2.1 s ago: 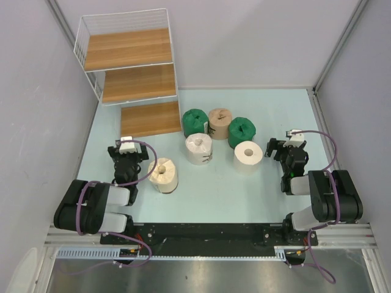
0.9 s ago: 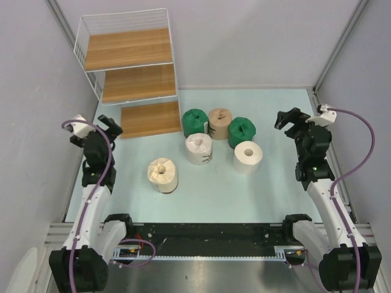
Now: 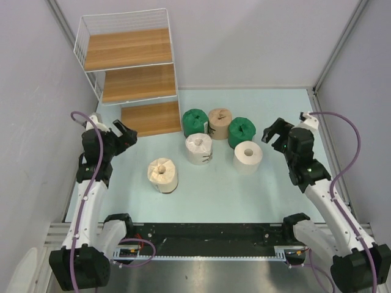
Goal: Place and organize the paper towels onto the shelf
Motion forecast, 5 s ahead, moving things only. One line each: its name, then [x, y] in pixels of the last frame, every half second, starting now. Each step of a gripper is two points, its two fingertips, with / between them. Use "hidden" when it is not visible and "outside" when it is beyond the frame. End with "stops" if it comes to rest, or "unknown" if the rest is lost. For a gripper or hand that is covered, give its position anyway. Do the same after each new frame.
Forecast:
plain white paper towel roll: [248, 157] [248, 157] [248, 157] [247, 155] [199, 136] [154, 142] [158, 131] [163, 121] [157, 116] stops
robot's left gripper: [118, 142]/[135, 132] [115, 144]/[134, 137] [118, 147]/[137, 141] [119, 150]/[138, 144] [119, 151]/[138, 145] [116, 151]/[135, 144] [113, 154]/[132, 146] [114, 155]/[133, 147] [116, 155]/[135, 147] stops
robot's right gripper: [266, 130]/[286, 139] [253, 148]/[273, 155] [250, 153]/[266, 160] [252, 152]/[262, 155] [208, 129]/[218, 129] [154, 138]/[163, 134] [162, 128]/[171, 126] [167, 118]/[176, 118] [159, 114]/[173, 113] [161, 117]/[177, 116] [165, 127]/[183, 125]

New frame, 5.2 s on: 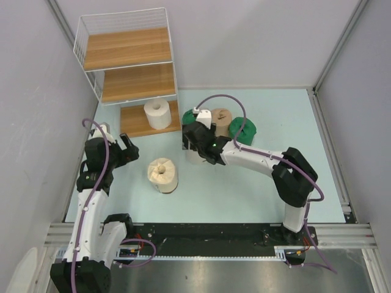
cream wrapped paper towel roll: [162, 175] [162, 175] [162, 175] [161, 173] [150, 157] [140, 142] [136, 133] [135, 127] [134, 121] [132, 117] [132, 116]
robot's left gripper: [118, 156]/[137, 148] [119, 156]/[138, 149] [119, 157]/[138, 150] [115, 157]/[134, 149] [106, 156]/[127, 147] [101, 156]/[121, 146] stops
robot's right gripper: [186, 140]/[204, 139] [164, 163]/[181, 155] [161, 170]/[176, 163] [163, 171]/[174, 166] [164, 160]/[170, 159] [146, 137]/[151, 136] [143, 128]/[149, 127] [137, 114]/[143, 113] [140, 118]/[146, 117] [139, 114]/[150, 112] [143, 133]/[155, 129]

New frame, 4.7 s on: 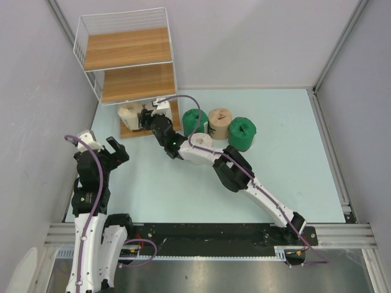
white wrapped roll with black print: [199, 149] [199, 149] [199, 149] [199, 149] [199, 149] [199, 149] [199, 149] [199, 149] [198, 149] [171, 125] [135, 102]
robot's left gripper: [102, 156]/[122, 146] [102, 156]/[122, 146] [107, 154]/[127, 145] [167, 141]/[187, 141] [181, 133]/[202, 133] [182, 140]/[202, 140] [183, 143]/[201, 142] [185, 143]/[198, 142] [187, 144]/[196, 143] [157, 124]/[166, 121] [112, 102]/[120, 96]
robot's right gripper: [139, 114]/[150, 113] [142, 142]/[155, 137] [187, 130]/[210, 129] [253, 146]/[274, 154] [273, 156]/[293, 165] [278, 159]/[299, 168] stops

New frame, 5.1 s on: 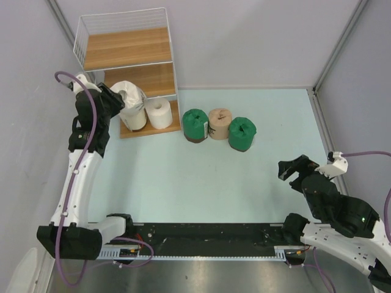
white wrapped roll with black print: [128, 98] [126, 85] [126, 84] [125, 87] [124, 87] [124, 87] [124, 87] [124, 87] [124, 84] stops
robot's left gripper: [111, 101]/[119, 95] [109, 89]/[116, 83] [108, 84]/[115, 78] [105, 83]/[114, 75] [103, 88]/[118, 73] [103, 88]/[117, 73] [101, 92]/[115, 77] [113, 104]/[121, 95] [121, 100]/[127, 93] [121, 91]/[127, 84] [118, 95]/[126, 87]

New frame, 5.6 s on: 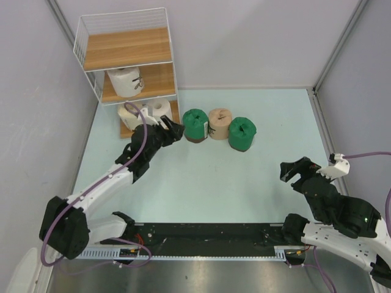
brown wrapped paper towel roll: [220, 124] [220, 124] [220, 124] [220, 124] [220, 124] [220, 124] [219, 124] [214, 116] [193, 102] [159, 106] [154, 93]
robot's left gripper: [171, 130]/[184, 125] [172, 127]/[187, 121] [162, 126]/[179, 120] [153, 131]/[171, 126] [152, 133]/[170, 129] [143, 134]/[162, 129] [137, 136]/[156, 131] [133, 138]/[152, 132] [123, 141]/[142, 135] [109, 141]/[126, 130] [108, 142]/[125, 132]
robot's right gripper: [282, 163]/[302, 172] [252, 136]/[273, 144] [230, 115]/[249, 117] [221, 103]/[238, 102] [223, 113]/[239, 111] [220, 117]/[236, 113] [220, 119]/[233, 116] [223, 113]/[228, 112] [193, 97]/[199, 94] [163, 100]/[169, 97] [160, 85]/[167, 82]

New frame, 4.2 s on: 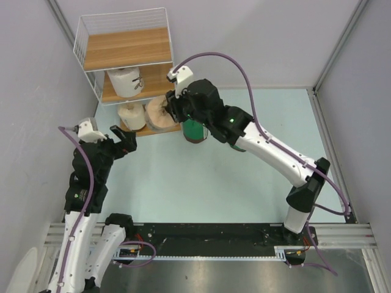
brown wrapped paper towel roll: [162, 113] [156, 101] [154, 87] [152, 81] stops
robot's left gripper: [114, 139]/[134, 131] [108, 141]/[125, 130] [109, 143]/[126, 133] [109, 142]/[126, 132] [109, 142]/[126, 132] [109, 142]/[126, 132] [109, 141]/[126, 131] [110, 142]/[127, 132] [111, 142]/[128, 132] [114, 141]/[130, 132] [116, 140]/[132, 132]
robot's right gripper: [168, 106]/[174, 102] [162, 97]/[168, 93] [158, 78]/[165, 76] [158, 78]/[164, 76] [157, 77]/[164, 75] [153, 75]/[168, 71] [149, 67]/[166, 64] [149, 67]/[165, 64] [148, 65]/[164, 62] [148, 64]/[164, 62] [150, 68]/[165, 64]

